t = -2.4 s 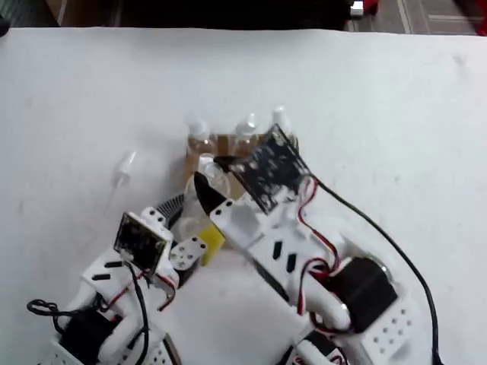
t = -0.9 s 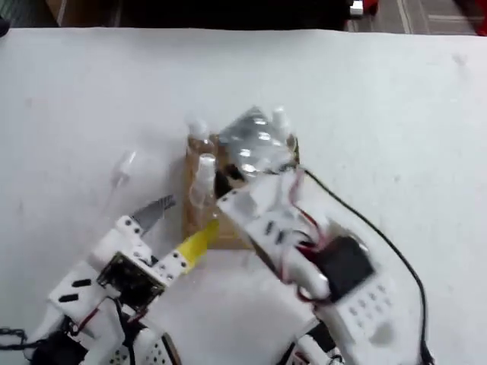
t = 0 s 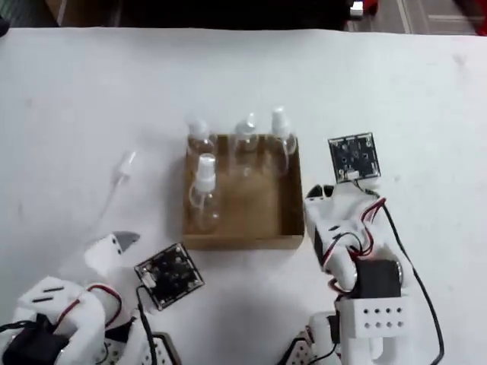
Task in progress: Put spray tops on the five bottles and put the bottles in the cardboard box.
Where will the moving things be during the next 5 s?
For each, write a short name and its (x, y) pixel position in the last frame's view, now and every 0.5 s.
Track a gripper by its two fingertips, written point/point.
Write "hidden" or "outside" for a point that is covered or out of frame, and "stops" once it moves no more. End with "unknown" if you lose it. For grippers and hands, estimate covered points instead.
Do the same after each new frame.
clear plastic bottle: (148, 287) (148, 287) (148, 287) (148, 287) (148, 287) (149, 287) (157, 278) (191, 247) (204, 217) (203, 189) (204, 173)
left gripper: (140, 236)/(166, 278) (141, 240)/(158, 284) (148, 242)/(165, 293) (152, 251)/(168, 301) (157, 259)/(171, 308) (162, 263)/(173, 310) (166, 260)/(175, 295) (183, 232)/(202, 266) (189, 203)/(217, 235) (186, 174)/(224, 203) (186, 157)/(230, 183)
right gripper: (318, 185)/(327, 185) (317, 190)/(325, 190) (316, 188)/(324, 189) (316, 188)/(324, 189) (316, 189)/(324, 189) (316, 189)/(324, 189) (316, 189)/(324, 189) (316, 190)/(324, 190) (313, 181)/(322, 180) (309, 165)/(318, 161) (274, 162)/(293, 145)

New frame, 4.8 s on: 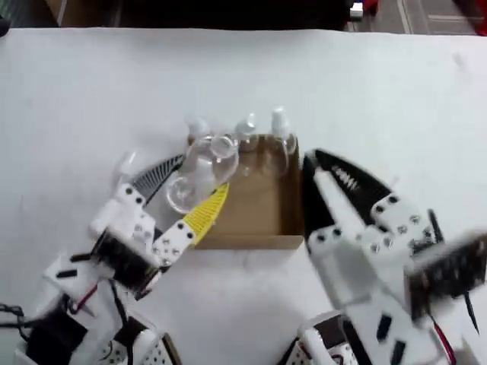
clear plastic bottle: (202, 173) (206, 175) (207, 174) (209, 175) (232, 170) (259, 167) (269, 186) (263, 202) (262, 205) stops
left gripper: (185, 156)/(228, 183) (189, 159)/(231, 183) (189, 160)/(232, 184) (189, 162)/(231, 187) (180, 165)/(227, 200) (154, 163)/(206, 197) (104, 145)/(149, 150) (104, 144)/(142, 147) stops
right gripper: (307, 155)/(316, 150) (224, 172)/(258, 138) (191, 160)/(224, 132) (191, 153)/(212, 136) (217, 137)/(237, 125) (248, 129)/(269, 120) (259, 156)/(279, 149) (250, 171)/(269, 165) (249, 176)/(269, 170) (250, 175)/(272, 169) (253, 174)/(277, 168)

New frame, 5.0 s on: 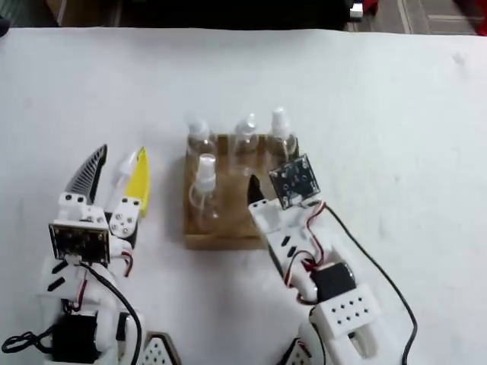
white spray top with tube: (119, 179) (119, 179) (119, 179) (119, 179) (119, 179) (119, 179) (119, 179) (119, 179) (119, 179) (115, 176) (102, 168)
left gripper: (106, 144)/(144, 147) (106, 144)/(144, 147) (68, 147)/(109, 144) (63, 163)/(96, 170) (58, 180)/(84, 196) (63, 188)/(87, 210) (83, 184)/(115, 205) (113, 166)/(153, 184) (108, 164)/(148, 180) (114, 163)/(127, 170) (98, 154)/(116, 161)
right gripper: (253, 174)/(277, 168) (266, 179)/(299, 167) (320, 160)/(349, 160) (320, 160)/(349, 159) (320, 159)/(349, 159) stops

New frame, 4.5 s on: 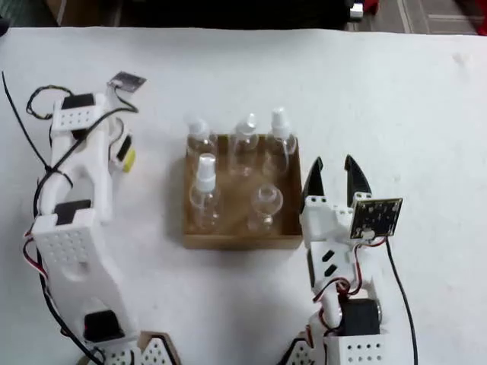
white spray top with tube: (115, 176) (102, 168) (89, 159) (76, 151) (109, 163) (155, 173) (184, 177) (186, 178) (186, 179) (185, 181) (184, 183)
left gripper: (114, 163)/(127, 170) (98, 154)/(116, 161) (81, 146)/(106, 152) (65, 138)/(95, 142) (98, 155)/(128, 160) (147, 160)/(173, 172) (178, 163)/(202, 180) (179, 165)/(203, 180) (178, 169)/(206, 185) (174, 173)/(210, 194) (171, 178)/(214, 202)
right gripper: (319, 157)/(348, 155) (319, 157)/(348, 155) (319, 157)/(348, 155) (319, 157)/(348, 155) (318, 155)/(349, 150) (275, 166)/(306, 149) (204, 187)/(232, 158) (183, 183)/(210, 159) (173, 182)/(198, 160) (171, 181)/(192, 161) (168, 181)/(187, 161)

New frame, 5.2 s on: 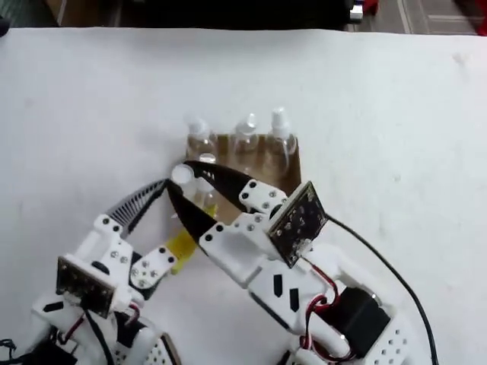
white spray top with tube: (183, 183) (265, 159) (275, 147) (269, 140) (265, 146) (259, 151) (257, 158) (261, 169) (264, 183) (265, 188) (265, 188)
left gripper: (170, 179)/(216, 205) (117, 159)/(165, 167) (91, 151)/(139, 150) (75, 147)/(123, 140) (75, 147)/(123, 140) (75, 147)/(123, 140) (75, 147)/(123, 140) (73, 145)/(111, 140) (67, 142)/(86, 141) (51, 177)/(58, 178) (77, 208)/(83, 210)
right gripper: (167, 181)/(185, 161) (252, 147)/(274, 132) (262, 132)/(283, 119) (254, 125)/(273, 114) (247, 132)/(267, 119) (242, 139)/(261, 126) (240, 145)/(264, 134) (269, 141)/(297, 132) (336, 123)/(357, 119) (399, 217)/(414, 214) (397, 269)/(410, 267)

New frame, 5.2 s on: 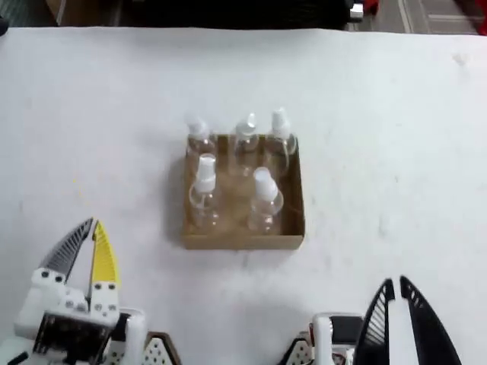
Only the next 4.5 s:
left gripper: (92, 218)/(98, 221) (105, 206)/(114, 208) (116, 199)/(127, 201) (119, 214)/(130, 216) (123, 226)/(133, 228) (124, 230)/(135, 231) stops
right gripper: (390, 278)/(402, 276) (349, 237)/(360, 235) (322, 206)/(332, 204) (347, 211)/(356, 213) (356, 233)/(364, 236) (354, 247)/(363, 249) (352, 247)/(361, 249) (348, 246)/(357, 248) stops

